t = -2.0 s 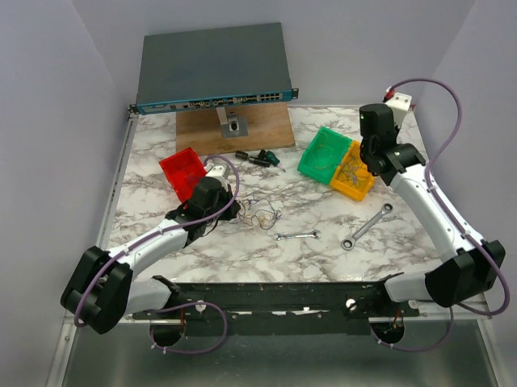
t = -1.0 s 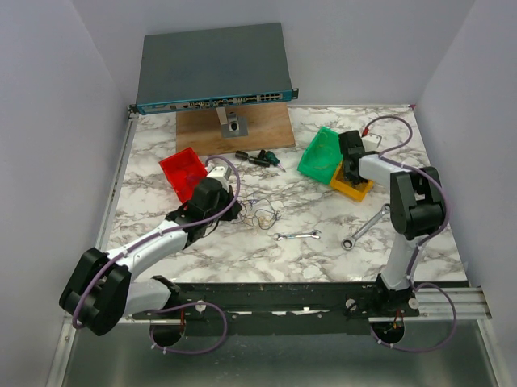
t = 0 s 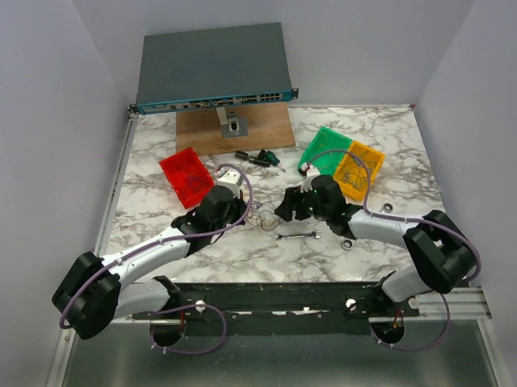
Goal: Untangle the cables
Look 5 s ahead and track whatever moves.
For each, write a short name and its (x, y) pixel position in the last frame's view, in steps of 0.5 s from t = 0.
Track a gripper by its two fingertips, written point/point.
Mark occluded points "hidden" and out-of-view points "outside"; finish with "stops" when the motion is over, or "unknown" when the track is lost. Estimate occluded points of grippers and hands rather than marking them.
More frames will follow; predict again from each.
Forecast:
thin yellow cable: (258, 216) (258, 215) (251, 211) (249, 206) (242, 203) (225, 193) (186, 187) (202, 170) (264, 157) (311, 144) (326, 143)
thin purple cable: (262, 213) (263, 213) (262, 213) (262, 211) (269, 201) (309, 196) (338, 207) (331, 212) (330, 215) (333, 217) (336, 217)
thin black cable: (266, 219) (266, 219) (264, 218) (266, 217) (276, 204) (315, 199) (340, 214) (333, 222) (333, 225) (337, 228) (338, 227)
thin yellow cable: (264, 219) (264, 219) (262, 216) (262, 213) (270, 204) (305, 194) (338, 203) (332, 209) (331, 212) (333, 216) (335, 216)
robot's left gripper: (247, 207)/(247, 207) (248, 208)/(266, 215) (227, 204)/(242, 204) (233, 204)/(240, 204) (227, 205)/(227, 205) (198, 191)/(198, 191) (163, 188)/(163, 188) (190, 168)/(190, 168) (252, 149)/(252, 149) (306, 124)/(306, 124) (321, 123)/(321, 123)
robot's right gripper: (275, 211)/(289, 206) (272, 215)/(288, 205) (250, 220)/(268, 208) (258, 217)/(264, 213) (277, 204)/(278, 204) (326, 196)/(327, 196) (352, 202)/(352, 203) (333, 200)/(334, 200) (327, 207)/(328, 208) (337, 205)/(338, 205) (337, 206)/(338, 207)

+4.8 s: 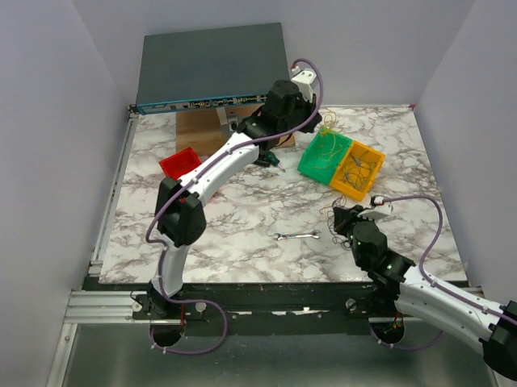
thin yellow cable: (328, 138) (322, 151) (319, 156) (318, 156) (318, 156) (318, 156) (318, 156) (318, 156) (318, 156) hidden hidden
thin purple cable: (336, 219) (336, 214) (312, 210) (276, 208) (272, 214) (270, 214) (271, 212) (288, 206) (307, 199) (271, 213) (270, 213)
thin black cable: (338, 230) (337, 223) (314, 217) (279, 214) (276, 221) (274, 222) (275, 219) (291, 213) (307, 205) (269, 220) (267, 221)
thin yellow cable: (334, 217) (336, 215) (313, 213) (276, 213) (273, 219) (270, 219) (270, 217) (287, 211) (307, 204) (267, 222) (266, 222)
robot's left gripper: (320, 118)/(320, 118) (315, 138)/(322, 140) (283, 146)/(299, 153) (235, 192)/(255, 196) (239, 213)/(257, 215) (245, 206)/(259, 206) (246, 200)/(246, 200) (223, 189)/(223, 189) (242, 187)/(259, 193) (257, 180)/(274, 196) (279, 186)/(291, 201)
robot's right gripper: (337, 207)/(338, 207) (338, 206)/(339, 206) (313, 174)/(314, 174) (276, 190)/(291, 188) (283, 211)/(296, 209) (282, 217)/(292, 216) (286, 208)/(286, 208) (325, 187)/(325, 187) (302, 172)/(303, 172) (275, 186)/(275, 186) (273, 181)/(273, 180)

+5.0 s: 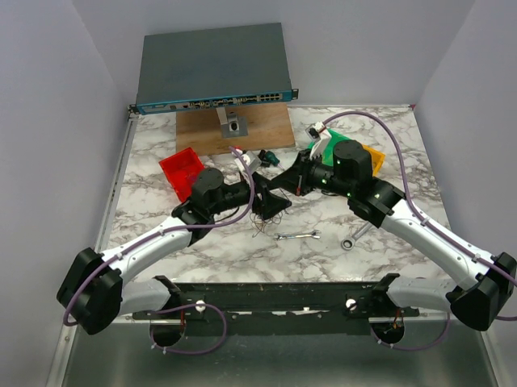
thin purple cable: (270, 213) (274, 209) (276, 211) (272, 215) (269, 210) (266, 205) (258, 199) (239, 195) (254, 193) (266, 187) (248, 180)
thin black cable: (267, 221) (273, 217) (275, 218) (271, 221) (269, 219) (266, 215) (260, 210) (241, 208) (254, 204) (274, 196) (279, 200)
thin yellow cable: (266, 222) (272, 218) (274, 218) (270, 221) (268, 218) (266, 214) (259, 208) (241, 205) (254, 200) (271, 194) (272, 192)
robot's left gripper: (279, 186)/(291, 201) (270, 180)/(285, 194) (272, 180)/(286, 198) (288, 195)/(292, 201) (285, 188)/(285, 188) (285, 180)/(285, 180) (249, 157)/(249, 157) (232, 158)/(232, 158) (280, 174)/(280, 174) (283, 166)/(283, 166) (208, 149)/(208, 149)
robot's right gripper: (273, 180)/(273, 180) (277, 181)/(277, 181) (278, 182)/(278, 182) (277, 180)/(277, 180) (289, 195)/(305, 189) (274, 225)/(288, 214) (299, 203)/(299, 203) (292, 212)/(313, 208) (264, 219)/(277, 204) (275, 208)/(275, 208) (342, 206)/(342, 206)

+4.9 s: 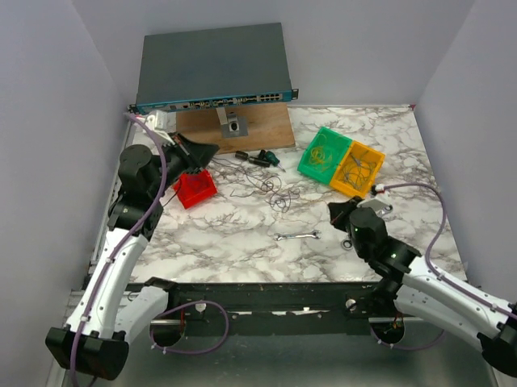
thin purple cable: (249, 179) (241, 188) (230, 198) (251, 199) (268, 193) (235, 174) (214, 167) (202, 166) (189, 162) (191, 168) (188, 169)
thin black cable: (280, 198) (272, 208) (234, 215) (259, 238) (270, 245) (274, 245) (277, 245) stops
thin yellow cable: (273, 191) (264, 200) (235, 200) (259, 232) (274, 248) (280, 256) (283, 258) (289, 258) (294, 257) stops
robot's left gripper: (217, 145)/(217, 145) (206, 157)/(206, 157) (251, 161)/(251, 161) (267, 164)/(267, 164) (286, 155)/(286, 155) (238, 99)/(238, 99) (219, 119)/(219, 119) (207, 120)/(207, 120) (184, 95)/(184, 95) (180, 115)/(180, 115) (178, 132)/(178, 132)
robot's right gripper: (332, 203)/(332, 203) (351, 204)/(355, 207) (294, 214)/(310, 207) (267, 206)/(278, 188) (251, 216)/(253, 212) (280, 225)/(280, 225) (286, 208)/(299, 207) (280, 215)/(299, 210) stops

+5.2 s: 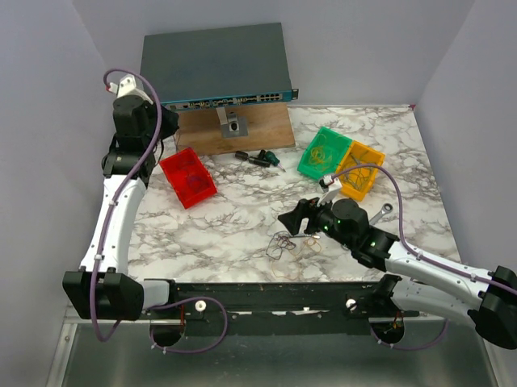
thin purple cable: (187, 168) (184, 148) (187, 157) (188, 170) (190, 177) stops
robot's left gripper: (176, 114)/(176, 114) (172, 65)/(172, 65) (175, 87)/(175, 87) (180, 131)/(180, 131) (174, 147)/(174, 147) (181, 163)/(181, 163) (175, 173)/(187, 165) (165, 166)/(183, 154) (151, 178)/(166, 165) (152, 181)/(159, 170) (164, 173)/(164, 173)

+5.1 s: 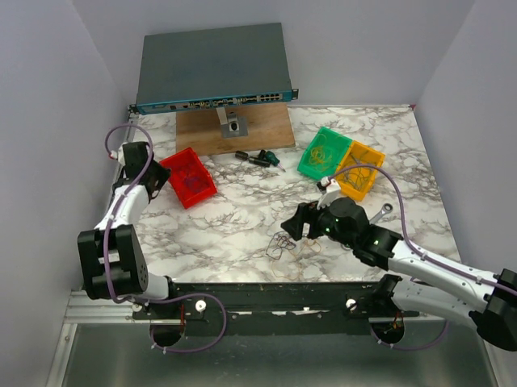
thin black cable: (280, 245) (280, 245) (280, 245) (280, 245) (280, 235) (282, 231) (280, 226) (282, 224) (279, 223) (279, 218) (275, 210)
thin yellow cable: (294, 257) (294, 257) (294, 257) (294, 257) (292, 256) (287, 253) (284, 250) (284, 248) (281, 246) (285, 243) (280, 239)
robot's left gripper: (168, 173)/(168, 173) (184, 170)/(184, 170) (179, 169)/(190, 162) (208, 186)/(231, 179) (246, 219)/(265, 223) (258, 223)/(275, 225) (274, 219)/(280, 219) (270, 211)/(278, 213) (267, 211)/(280, 214) (274, 211)/(280, 215) (276, 209)/(276, 209)
robot's right gripper: (282, 224)/(300, 217) (280, 224)/(299, 218) (283, 237)/(301, 232) (281, 239)/(286, 236) (279, 224)/(279, 224) (279, 216)/(279, 216) (281, 210)/(281, 210) (283, 210)/(283, 210) (278, 204)/(278, 204) (273, 208)/(273, 208) (272, 221)/(289, 217)

